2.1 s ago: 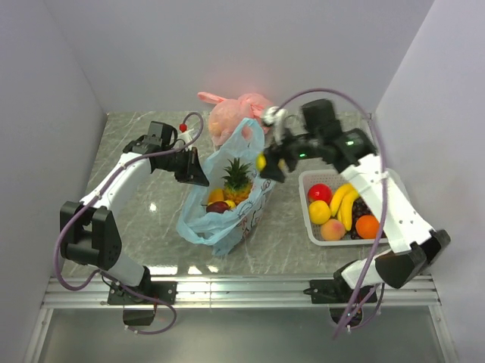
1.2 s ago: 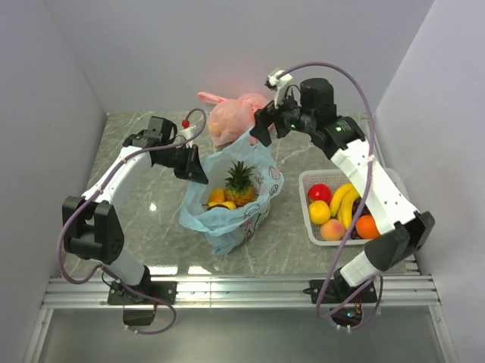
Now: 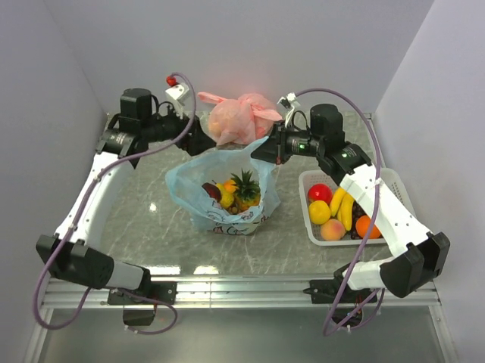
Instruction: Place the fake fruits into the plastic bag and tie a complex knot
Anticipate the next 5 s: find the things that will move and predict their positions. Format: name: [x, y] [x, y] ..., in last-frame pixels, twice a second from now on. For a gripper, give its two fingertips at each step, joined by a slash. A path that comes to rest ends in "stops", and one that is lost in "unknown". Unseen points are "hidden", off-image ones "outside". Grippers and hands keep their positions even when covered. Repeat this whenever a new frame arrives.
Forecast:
light blue printed plastic bag: [225, 189] [230, 192] [236, 192] [237, 192] [239, 193] [239, 195] [238, 197] [236, 196] [235, 193] [232, 189] [230, 189]
robot's left gripper: [201, 129]/[216, 143] [238, 143]/[248, 163] [258, 156]/[259, 160] [274, 166]/[278, 185] [281, 169]/[286, 179] [272, 179]/[272, 179] [271, 184]/[271, 184] [258, 167]/[261, 179] [265, 148]/[270, 164] [267, 147]/[267, 147] [270, 146]/[270, 146]
robot's right gripper: [251, 155]/[251, 155] [256, 163]/[256, 163] [278, 159]/[279, 159] [273, 149]/[273, 149] [274, 145]/[274, 145] [293, 156]/[307, 142] [276, 179]/[282, 164] [271, 175]/[271, 175] [269, 169]/[269, 169] [263, 178]/[271, 157] [233, 160]/[238, 151]

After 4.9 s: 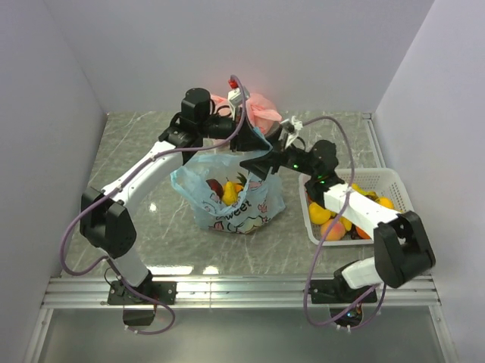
light blue printed plastic bag: [230, 189] [230, 189] [230, 186] [230, 186] [230, 186] [229, 188] [230, 190] [231, 191] [232, 193] [231, 198] [233, 203]
yellow toy pear: [230, 194] [227, 190] [221, 188] [222, 185] [222, 185] [223, 185] [225, 187] [225, 190] [224, 193] stops
robot's left gripper: [269, 147]/[269, 147] [266, 138]/[266, 138] [262, 129]/[262, 129] [262, 133]/[262, 133] [263, 137]/[263, 137] [239, 120]/[249, 132] [227, 153]/[231, 164] [241, 176]/[241, 176] [244, 184]/[244, 184] [234, 194]/[234, 198] [183, 146]/[199, 163]
robot's right gripper: [240, 162]/[246, 147] [236, 147]/[237, 147] [232, 138]/[242, 135] [233, 147]/[234, 146] [236, 166]/[238, 164] [238, 172]/[238, 172] [241, 173]/[241, 173] [238, 177]/[245, 170] [238, 168]/[239, 168] [233, 186]/[233, 186] [234, 194]/[234, 194]

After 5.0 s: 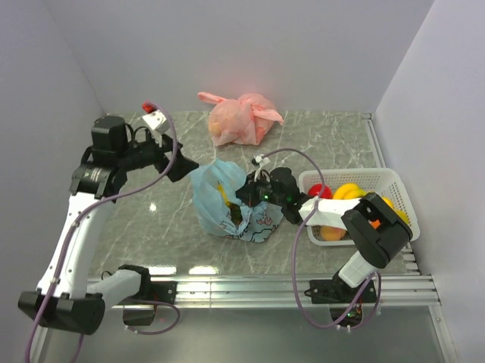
light blue printed plastic bag: [233, 203] [232, 204] [229, 202] [228, 201] [241, 194] [240, 194] [235, 197] [231, 200] [228, 199] stops
robot's left gripper: [183, 146]/[199, 163] [186, 182]/[200, 189] [194, 183]/[194, 183] [193, 174]/[193, 174] [189, 194]/[189, 194] [191, 182]/[191, 182] [193, 176]/[193, 176] [191, 185]/[191, 185] [193, 171]/[193, 171] [176, 170]/[192, 183] [196, 166]/[208, 174]
robot's right gripper: [234, 194]/[234, 194] [230, 196]/[230, 196] [226, 193]/[226, 193] [228, 194]/[228, 194] [245, 173]/[258, 160] [221, 184]/[227, 158] [200, 197]/[212, 167] [197, 179]/[202, 161] [194, 192]/[194, 192] [200, 183]/[200, 183] [199, 185]/[199, 185]

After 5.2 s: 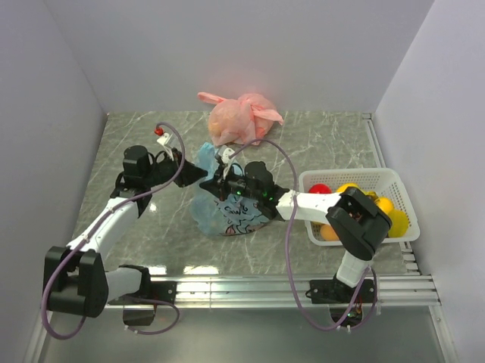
light blue printed plastic bag: [227, 197] [233, 197] [232, 197] [232, 197] [233, 196] [234, 194] [238, 197] stops
robot's left gripper: [205, 171]/[207, 172] [204, 176]/[204, 176] [205, 176]/[205, 176] [206, 178]/[206, 178] [206, 175]/[206, 175] [211, 174]/[211, 174] [214, 174]/[214, 174] [221, 178]/[221, 178] [221, 181]/[221, 181] [224, 179]/[224, 179] [224, 178]/[224, 178]
robot's right gripper: [200, 185]/[200, 185] [233, 161]/[245, 145] [237, 173]/[243, 164] [229, 177]/[229, 170] [232, 189]/[232, 189] [234, 176]/[234, 176] [247, 171]/[247, 171] [239, 179]/[256, 170] [266, 176]/[265, 159] [260, 180]/[254, 165] [247, 190]/[244, 185]

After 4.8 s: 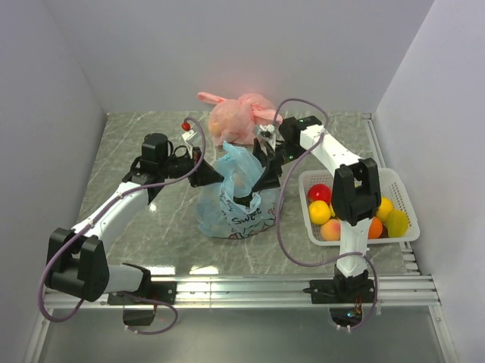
light blue printed plastic bag: [237, 196] [237, 200] [243, 200] [241, 209] [240, 212] [241, 210] [242, 210] [242, 211] [243, 211] [243, 215] [242, 215]
robot's left gripper: [224, 179]/[224, 179] [223, 178]/[223, 178] [222, 181]/[222, 181] [231, 188]/[231, 188] [231, 187]/[233, 193] [234, 188]/[234, 188] [234, 189]/[234, 189] [243, 188]/[243, 188] [246, 185]/[246, 185] [244, 186]/[245, 189] [220, 147]/[226, 155]
robot's right gripper: [252, 189]/[244, 175] [249, 194]/[249, 194] [248, 174]/[248, 174] [243, 187]/[243, 187] [242, 199]/[242, 196] [252, 198]/[255, 186] [260, 195]/[260, 188] [251, 197]/[251, 194] [252, 205]/[251, 194] [245, 195]/[245, 195] [247, 199]/[247, 199]

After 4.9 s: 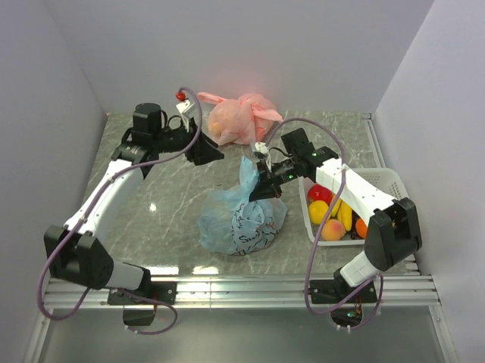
light blue printed plastic bag: [242, 215] [242, 219] [242, 220] [242, 220] [242, 218] [243, 216] [247, 214] [256, 209] stops
robot's left gripper: [218, 147]/[225, 155] [230, 152]/[233, 157] [235, 157]/[237, 162] [236, 162]/[236, 163] [229, 158]/[229, 158] [248, 197]/[248, 197] [248, 206]/[248, 206] [249, 200]/[249, 200] [256, 197]/[256, 197] [258, 191]/[258, 191] [256, 191]/[256, 191]
robot's right gripper: [247, 199]/[247, 199] [246, 203]/[246, 203] [247, 205]/[247, 205] [247, 205]/[247, 205] [246, 200]/[246, 200] [245, 191]/[245, 191] [253, 194]/[253, 194] [253, 188]/[253, 188] [252, 187]/[252, 187] [252, 189]/[261, 189] [273, 180]/[280, 180]

